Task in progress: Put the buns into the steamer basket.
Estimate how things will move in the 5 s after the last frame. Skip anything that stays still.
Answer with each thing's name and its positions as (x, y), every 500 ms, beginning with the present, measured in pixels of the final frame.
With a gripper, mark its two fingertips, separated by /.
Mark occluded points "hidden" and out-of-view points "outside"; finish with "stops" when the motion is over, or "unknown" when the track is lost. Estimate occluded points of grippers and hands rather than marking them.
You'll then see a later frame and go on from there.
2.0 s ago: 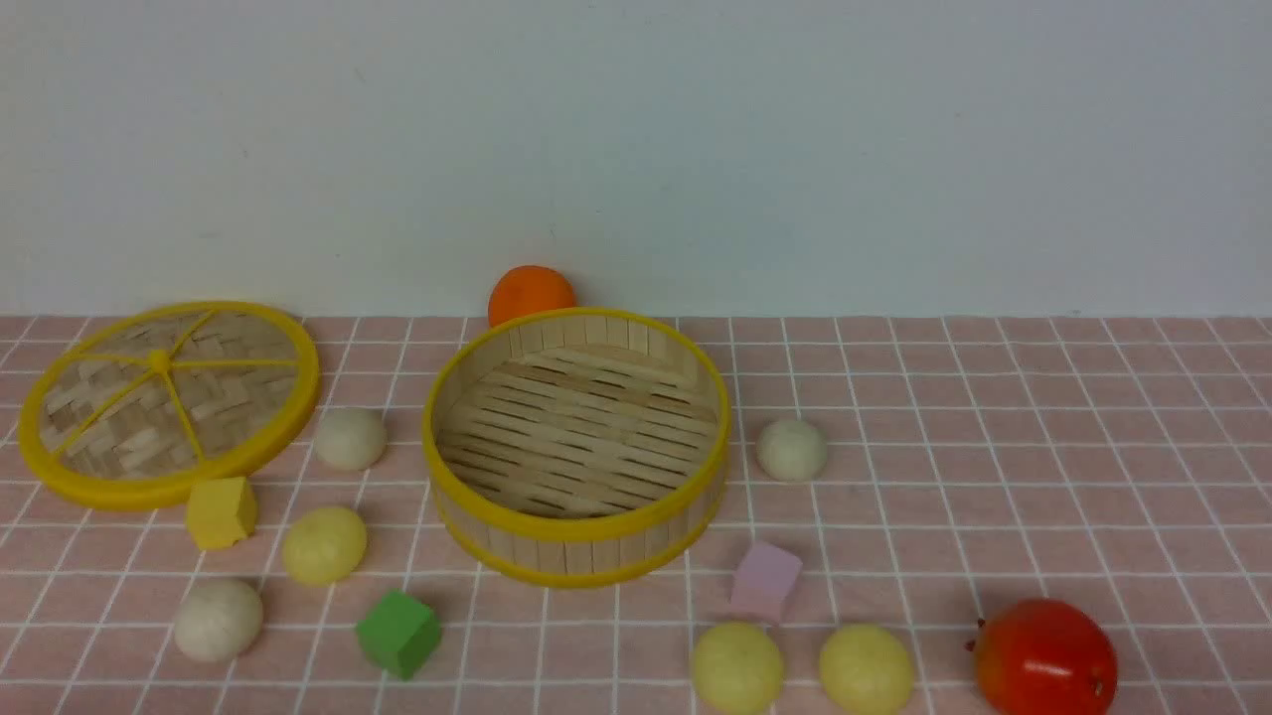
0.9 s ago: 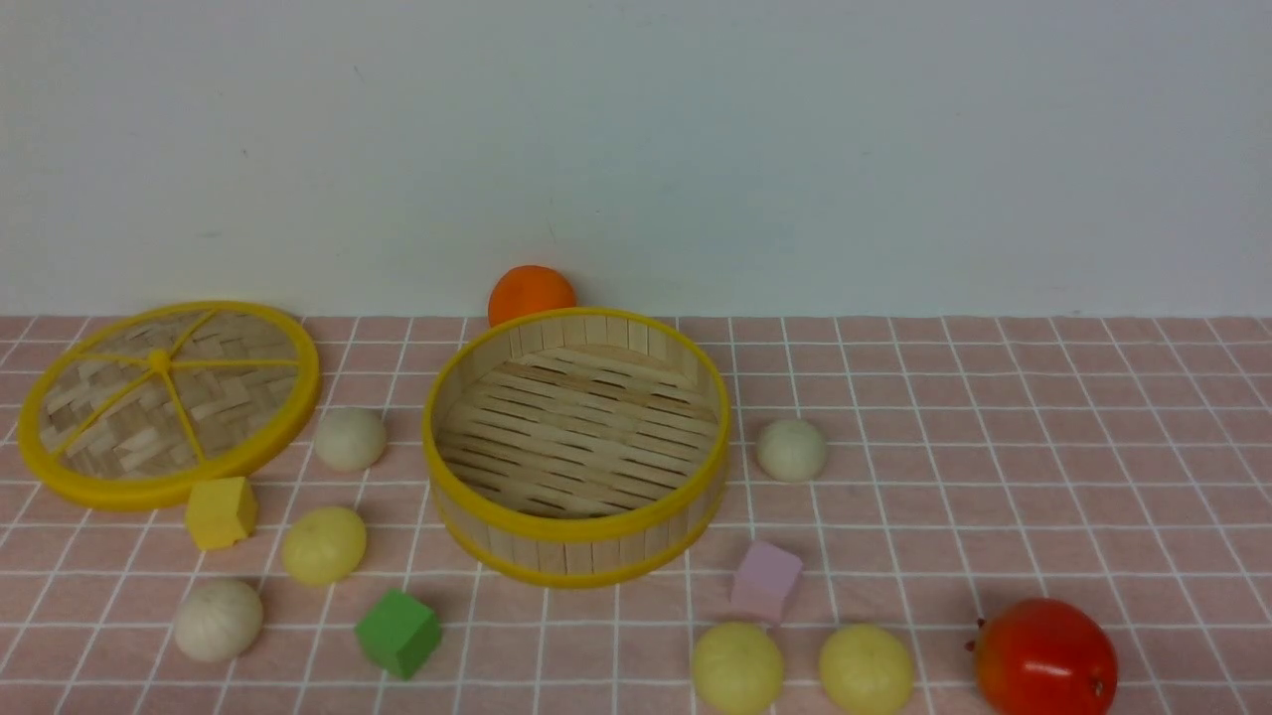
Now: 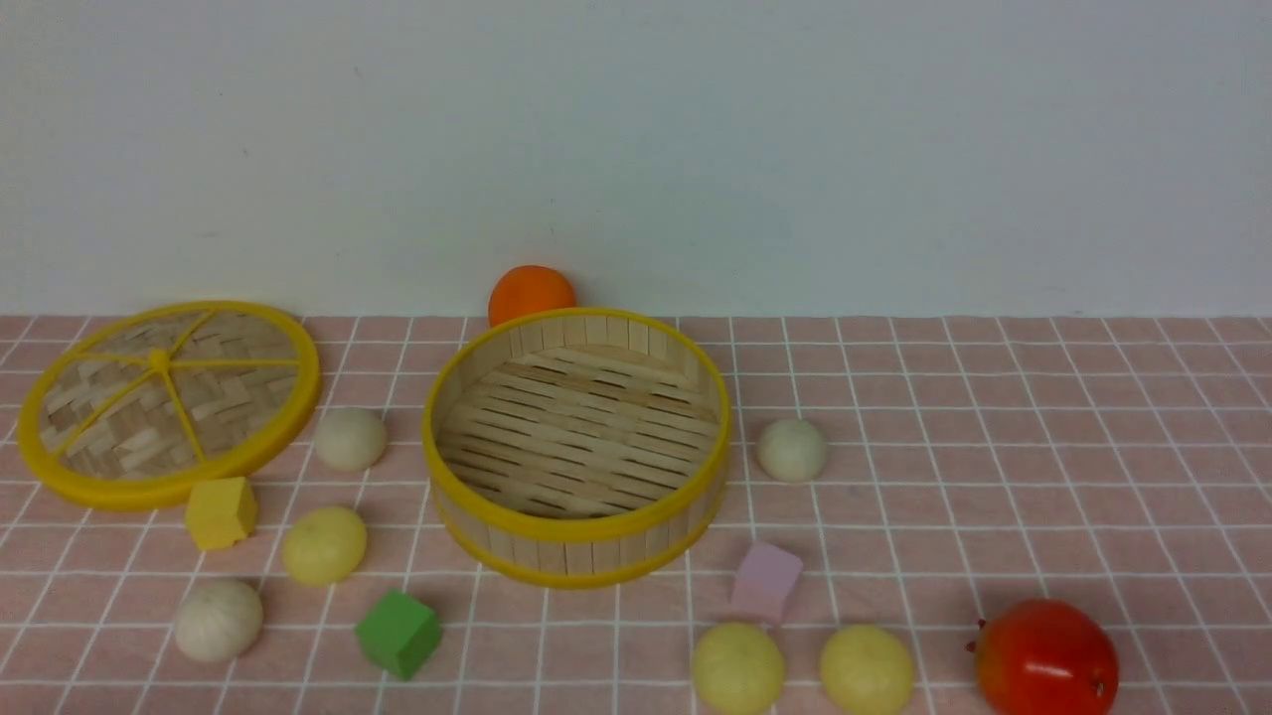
yellow bun: (867, 669) (867, 669) (867, 669) (867, 669) (867, 669) (867, 669) (867, 669) (868, 672) (869, 673) (868, 671) (854, 644)
robot's right gripper: outside outside (1179, 557)/(1219, 563) (1006, 555)/(1039, 557) (1015, 610)/(1059, 607) (847, 644)/(884, 631) (842, 658)/(880, 649) (851, 677)/(874, 670) (866, 680)/(869, 679) (866, 680)/(869, 679) (849, 641)/(852, 640)

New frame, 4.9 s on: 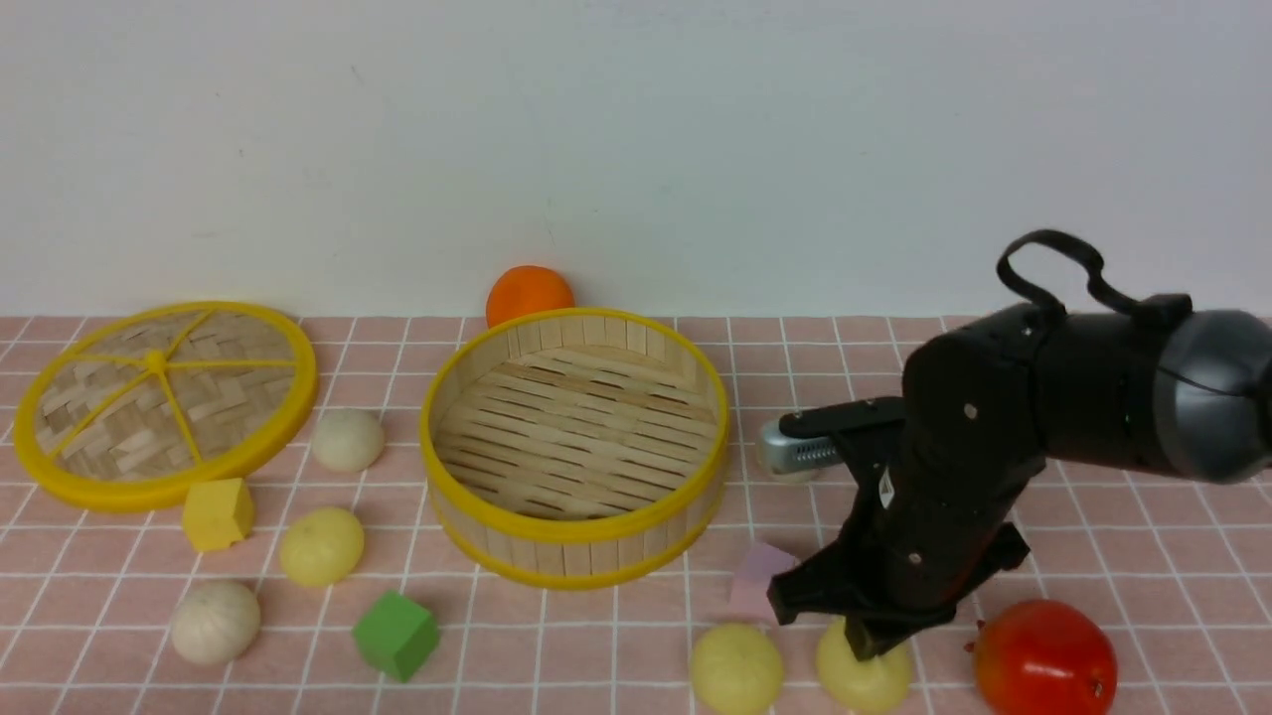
yellow bun: (865, 663) (813, 568) (690, 425) (665, 454) stops
white bun: (791, 449) (791, 449) (791, 449) (791, 449) (791, 449) (791, 449) (791, 449) (773, 437) (670, 367) (653, 382) (648, 389)
robot's right gripper: (853, 652)/(856, 651) (817, 566)/(820, 565) (676, 388)/(679, 388) (655, 451)/(678, 445) (696, 405)/(744, 388) (816, 436)/(862, 427) (766, 437)/(810, 435) (798, 441)/(802, 440) (658, 316)/(663, 315) (645, 388)/(678, 380) (684, 447)/(738, 430)

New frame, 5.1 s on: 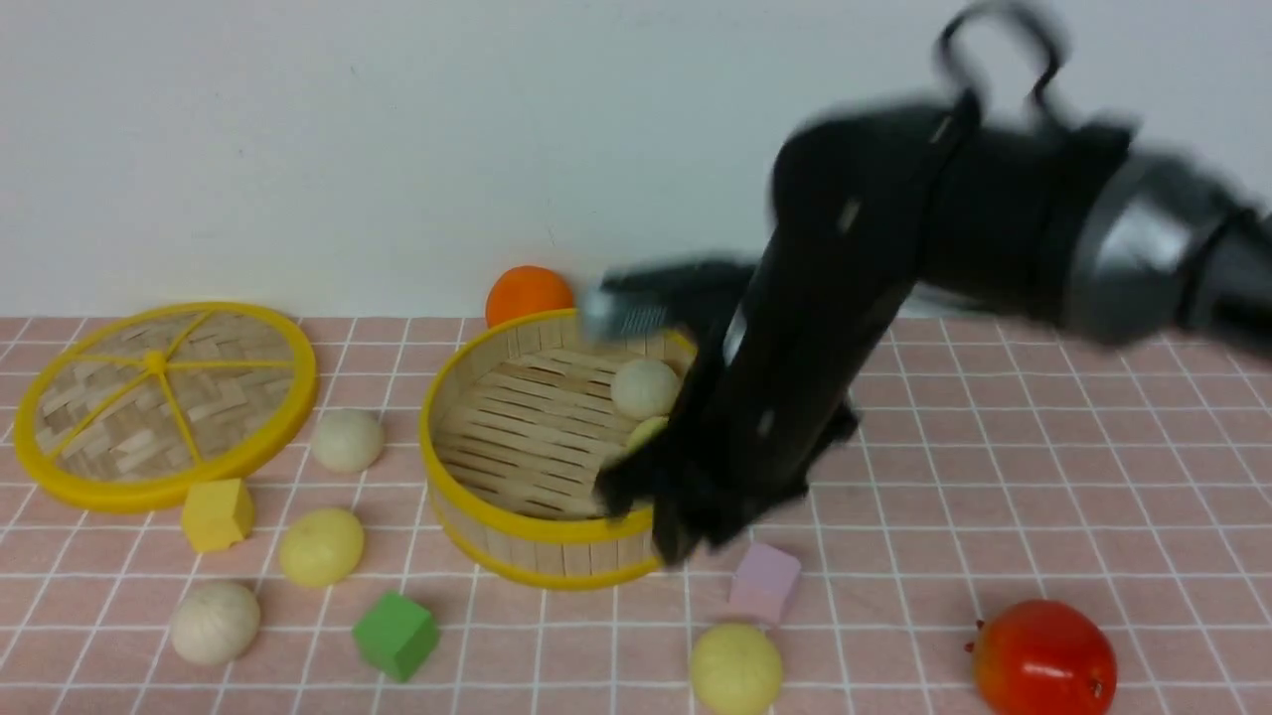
yellow bun: (737, 667) (737, 667) (737, 670) (692, 598) (578, 409) (568, 485) stops
robot's right gripper: (659, 549)/(701, 531) (705, 655)/(743, 638) (714, 661)/(750, 645) (731, 652)/(734, 650) (579, 387)/(582, 386) (563, 474)/(568, 472) (631, 398)/(699, 364) (1016, 402)/(1016, 402) (1202, 507)/(1203, 507) outside outside

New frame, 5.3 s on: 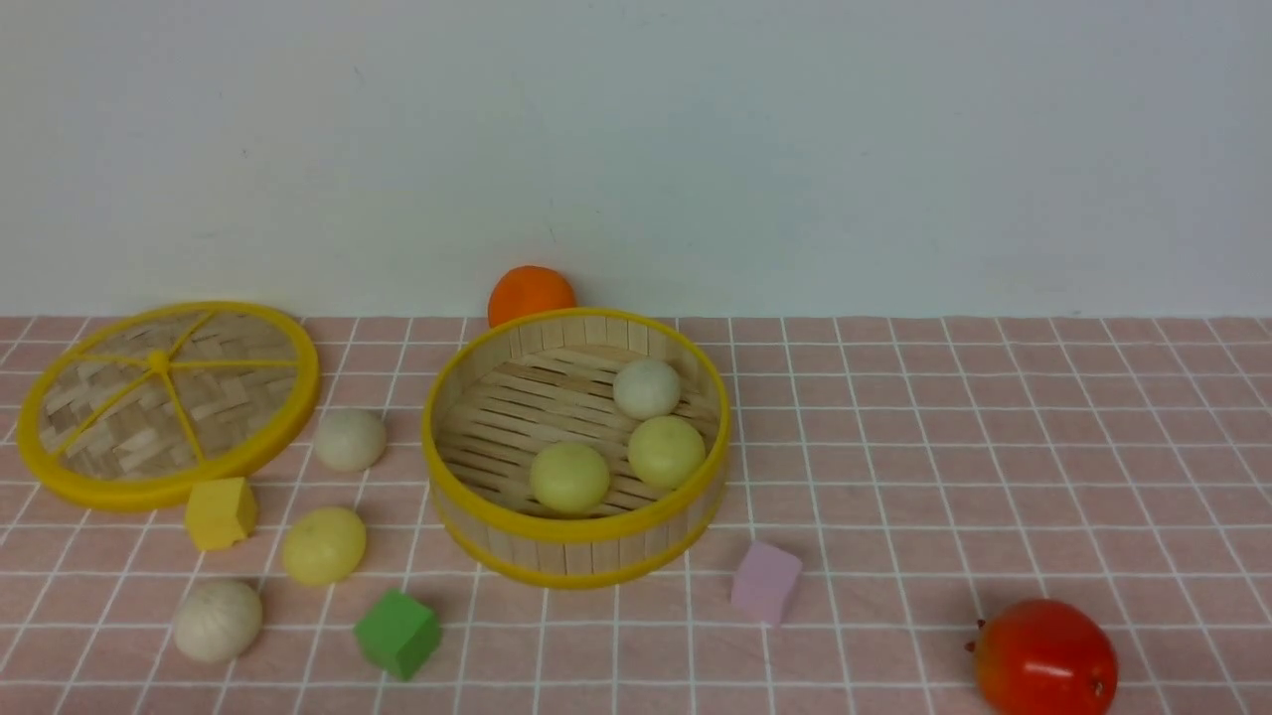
white bun: (217, 620) (217, 620) (217, 620) (217, 620) (217, 620) (217, 620) (215, 622) (217, 626) (238, 568) (389, 433) (490, 444)
robot's left gripper: outside outside outside outside outside (166, 568)/(209, 547) (198, 581)/(238, 565) (198, 594)/(239, 579) (232, 576)/(234, 576) (409, 381)/(411, 380) (514, 427)/(519, 425)

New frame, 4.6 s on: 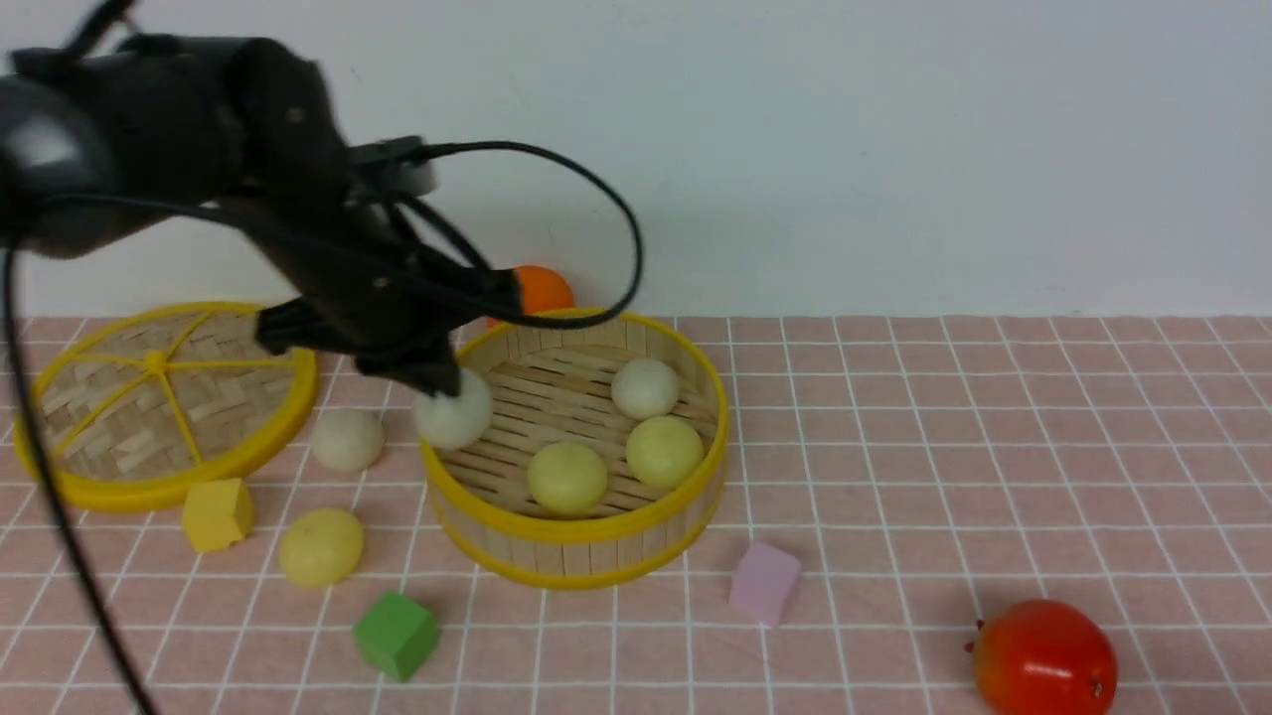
white bun: (453, 409) (499, 453) stops
yellow bun: (324, 544) (324, 544) (324, 544) (324, 544) (324, 544) (324, 544) (327, 547) (402, 495) (527, 407) (580, 392) (581, 404)
robot's left gripper: (457, 371)/(459, 370) (512, 429)/(523, 426) (389, 353)/(449, 338) (269, 485)/(317, 466) (312, 501)/(358, 480) (307, 512)/(353, 493) (324, 534)/(354, 521) (339, 469)/(341, 468) (489, 322)/(491, 321) (598, 380)/(601, 379) (569, 370)/(616, 358)

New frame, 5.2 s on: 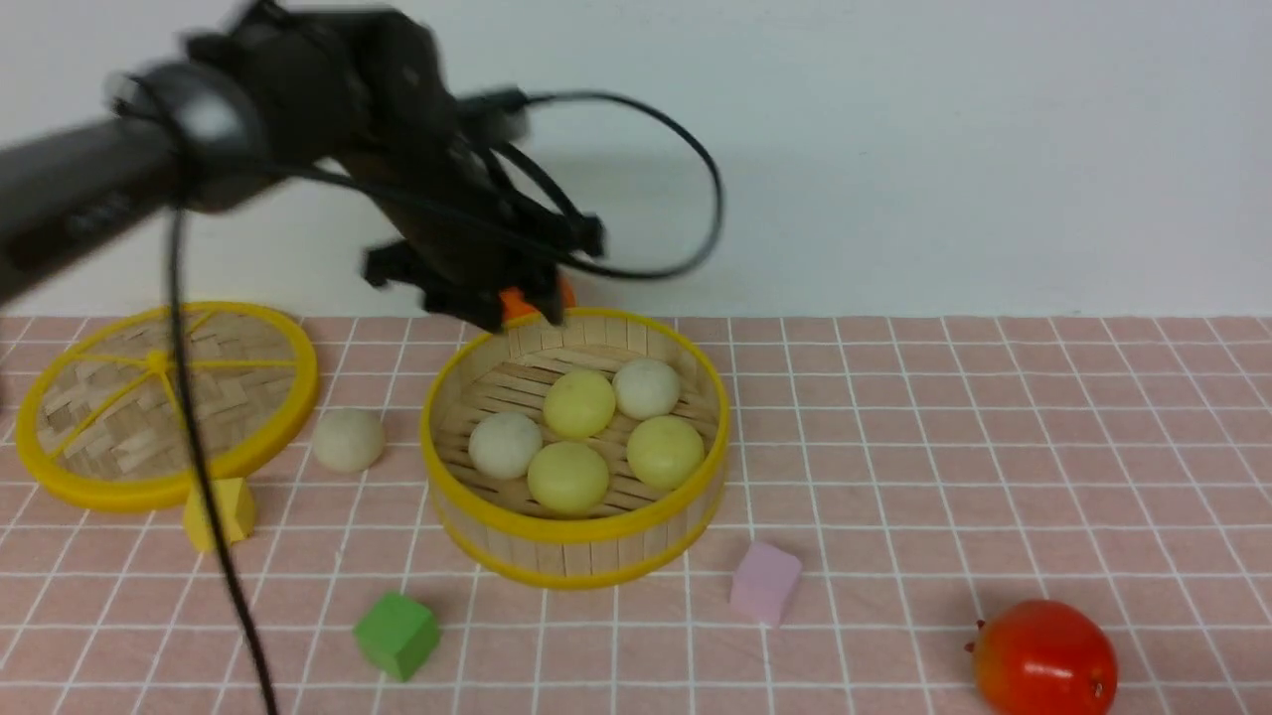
white bun: (350, 439) (350, 439) (350, 439) (349, 440) (380, 380) (450, 344) (511, 382) stops
robot's left gripper: (519, 309)/(575, 295) (367, 310)/(408, 298) (345, 367)/(385, 359) (343, 413)/(383, 405) (361, 408)/(363, 408) (502, 296)/(503, 296) (516, 367)/(524, 364) (407, 300)/(467, 285) (87, 629)/(89, 628) (94, 664)/(97, 663) (53, 606)/(56, 606)

